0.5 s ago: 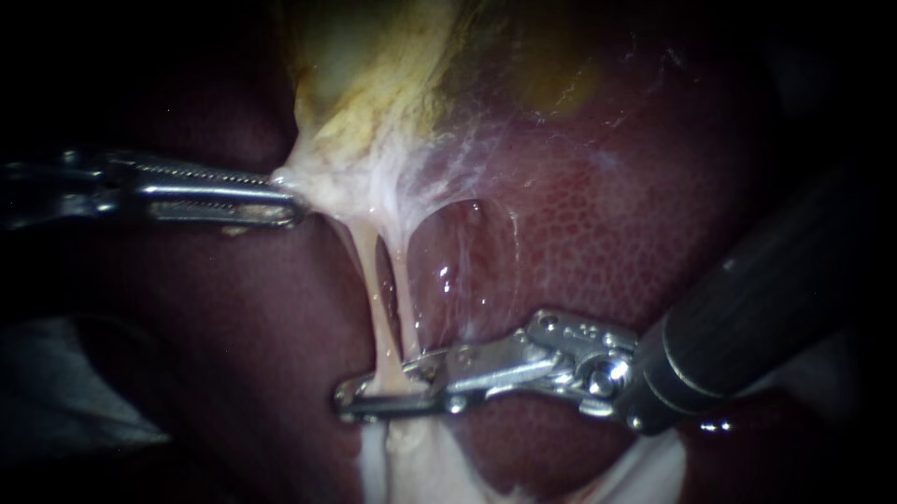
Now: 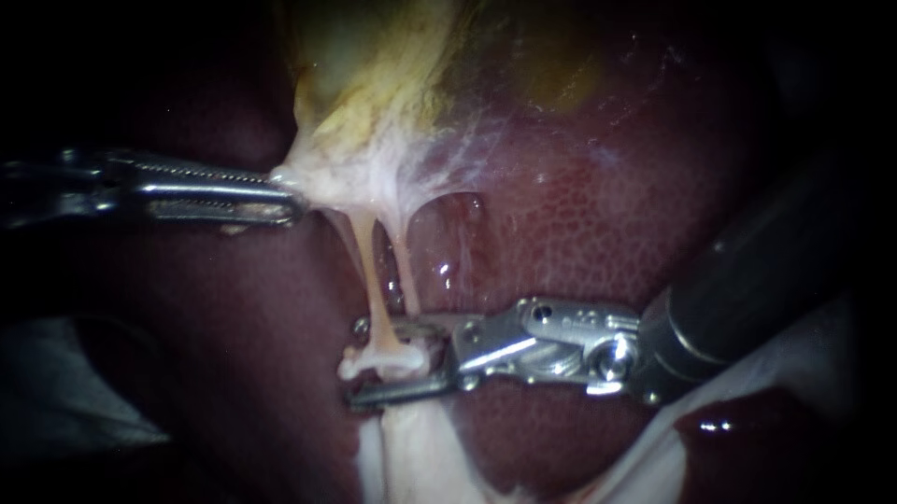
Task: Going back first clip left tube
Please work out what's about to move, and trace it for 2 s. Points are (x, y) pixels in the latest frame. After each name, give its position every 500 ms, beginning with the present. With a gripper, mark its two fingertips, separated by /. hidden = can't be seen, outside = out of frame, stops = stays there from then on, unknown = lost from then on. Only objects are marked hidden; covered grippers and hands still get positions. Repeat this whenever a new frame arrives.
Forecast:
white surgical clip: (383, 360) (378, 359) (378, 359) (395, 369) (401, 372)
yellow-green gallbladder with tubes: (374, 106) (372, 106) (374, 107) (390, 110) (397, 111)
left gripper: (290, 185)/(301, 213) (288, 184)/(300, 212) (292, 185)/(306, 213) (326, 192)/(336, 220) (343, 192)/(353, 218)
right gripper: (356, 328)/(348, 400) (440, 288)/(435, 372) (514, 262)/(513, 352) (539, 261)/(540, 351) (545, 260)/(548, 350)

